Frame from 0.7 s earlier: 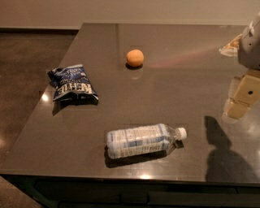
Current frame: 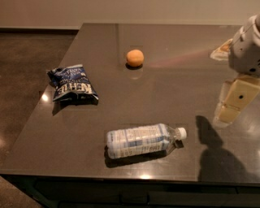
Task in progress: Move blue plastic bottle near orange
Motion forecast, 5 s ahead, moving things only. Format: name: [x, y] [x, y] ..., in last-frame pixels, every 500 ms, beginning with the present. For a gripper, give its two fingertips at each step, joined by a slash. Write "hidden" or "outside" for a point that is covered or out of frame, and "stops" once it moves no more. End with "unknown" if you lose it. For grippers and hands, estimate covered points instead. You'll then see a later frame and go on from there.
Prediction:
clear plastic bottle with blue label: [144, 141] [144, 141] [144, 141] [144, 141] [144, 141] [144, 140] [144, 139] [151, 120] [160, 96] [165, 80] [164, 76]
robot gripper: [212, 56]/[219, 124] [189, 71]/[201, 138] [166, 86]/[183, 151] [158, 95]/[175, 160] [149, 104]/[167, 169] [143, 118]/[155, 162] [143, 124]/[149, 151] [151, 106]/[155, 132] [160, 84]/[162, 107] [166, 68]/[167, 89] [166, 65]/[166, 84]

